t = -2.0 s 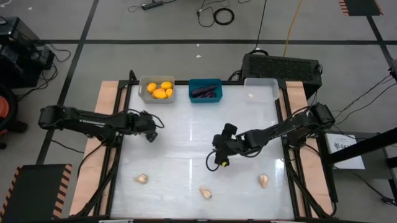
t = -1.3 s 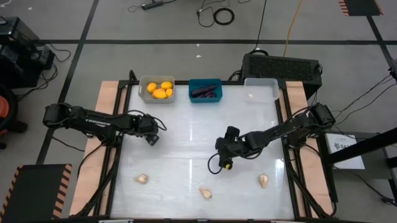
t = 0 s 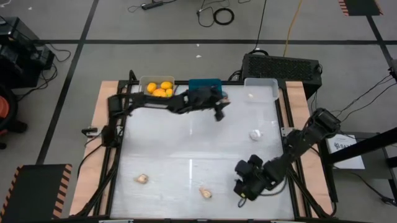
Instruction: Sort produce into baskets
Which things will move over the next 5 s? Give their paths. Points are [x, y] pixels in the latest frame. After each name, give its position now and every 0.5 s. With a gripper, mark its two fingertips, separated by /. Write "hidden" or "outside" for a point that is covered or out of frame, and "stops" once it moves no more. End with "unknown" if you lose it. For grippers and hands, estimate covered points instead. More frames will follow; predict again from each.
beige garlic bulb: [225, 99] [251, 90] [249, 86] [249, 86] stops
robot's left gripper: [226, 97]/[228, 103] [253, 87]/[255, 92] [250, 81]/[253, 84] [251, 87]/[254, 91] [250, 88]/[254, 93] [252, 84]/[256, 90] [228, 96]/[230, 105] [198, 147]/[196, 158] [205, 193]/[199, 204] [212, 195]/[206, 205] [212, 190]/[206, 199]
robot's right gripper: [235, 180]/[240, 170] [237, 183]/[243, 174] [233, 183]/[240, 175] [233, 182]/[239, 173] [233, 183]/[239, 174] [232, 183]/[239, 173] [233, 184]/[238, 173] [238, 192]/[242, 181] [239, 192]/[242, 181] [238, 196]/[242, 185] [237, 198]/[241, 187]

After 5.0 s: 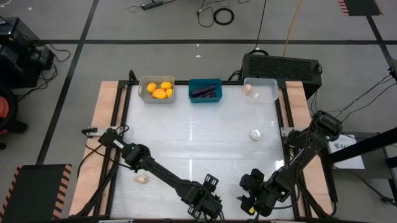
robot's left gripper: [212, 190]/[206, 199] [211, 188]/[206, 198] [209, 188]/[205, 198] [210, 186]/[206, 191] [242, 143]/[241, 150] [260, 96]/[262, 102] [258, 83]/[262, 87] [251, 82]/[254, 85] [251, 84]/[254, 88] [251, 84]/[255, 90] [252, 87]/[256, 94]
robot's right gripper: [237, 198]/[241, 187] [237, 198]/[241, 187] [237, 198]/[241, 187] [237, 197]/[240, 186] [236, 200]/[241, 190] [232, 195]/[239, 188] [228, 189]/[235, 182] [225, 186]/[233, 179] [225, 187]/[233, 180] [225, 188]/[232, 181] [226, 191]/[233, 184]

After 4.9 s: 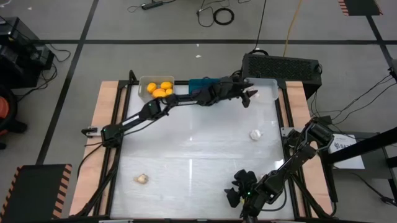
beige garlic bulb: [142, 179] [142, 179] [142, 179] [142, 179] hidden hidden hidden hidden hidden hidden [185, 165]
robot's left gripper: [253, 84]/[257, 90] [234, 106]/[235, 114] [201, 136]/[199, 144] [163, 160]/[161, 169] [142, 171]/[142, 180] [144, 172]/[143, 182] [143, 172]/[141, 182] [141, 173]/[140, 182] [141, 173]/[140, 180] [152, 172]/[150, 179] [179, 167]/[177, 174]
robot's right gripper: [225, 190]/[232, 183] [226, 192]/[232, 183] [225, 190]/[230, 180] [223, 187]/[227, 177] [218, 180]/[221, 170] stops

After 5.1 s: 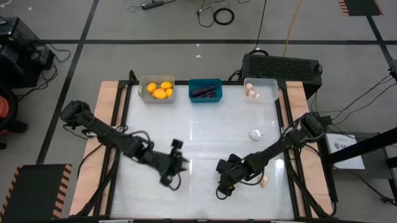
beige garlic bulb: [185, 165] [223, 111] [250, 95] [247, 84] [249, 87] [252, 92] stops
robot's left gripper: [188, 162]/[186, 169] [227, 111]/[228, 117] [253, 92]/[255, 97] [249, 81]/[252, 84] [250, 85]/[253, 89] [252, 87]/[256, 94] [249, 86]/[253, 95] [223, 101]/[224, 110] [201, 119]/[201, 128] [192, 124]/[192, 135] [194, 140]/[195, 150]
robot's right gripper: [219, 182]/[222, 172] [222, 188]/[225, 178] [222, 187]/[224, 176] [217, 177]/[221, 167] [217, 177]/[220, 166] [217, 176]/[220, 165] [223, 168]/[227, 157] [236, 158]/[242, 148] [238, 156]/[244, 145] [238, 156]/[243, 145] [251, 148]/[259, 140]

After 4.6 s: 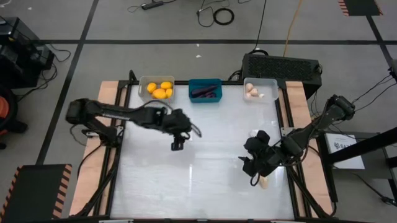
white garlic bulb: [256, 134] hidden hidden hidden hidden hidden hidden [262, 94] hidden [264, 95] [264, 95]
robot's left gripper: [189, 127]/[189, 138] [197, 141]/[197, 151] stops
robot's right gripper: [238, 157]/[243, 146] [253, 145]/[263, 138] [254, 135]/[265, 129] [252, 136]/[264, 129] [251, 137]/[261, 132] [250, 130]/[255, 128] [256, 94]/[262, 93] [257, 85]/[267, 83] [246, 110]/[256, 106] [244, 153]/[254, 147] [256, 178]/[268, 172]

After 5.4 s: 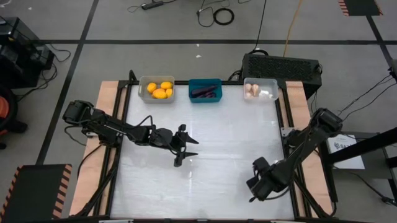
robot's left gripper: [199, 143]/[198, 154] [199, 143]/[198, 154] [199, 143]/[198, 154] [199, 143]/[198, 153] [199, 143]/[198, 154] [198, 143]/[197, 154] [197, 144]/[196, 154] [193, 139]/[192, 150] [173, 123]/[174, 134] [163, 122]/[164, 132] [159, 118]/[161, 126]
robot's right gripper: [259, 182]/[270, 175] [259, 183]/[269, 175] [259, 182]/[264, 177] [254, 157]/[258, 153] [255, 107]/[260, 104] [257, 84]/[262, 82] [255, 84]/[266, 80] [242, 95]/[250, 90] [238, 122]/[242, 115] [237, 127]/[238, 126] [236, 124]/[236, 124]

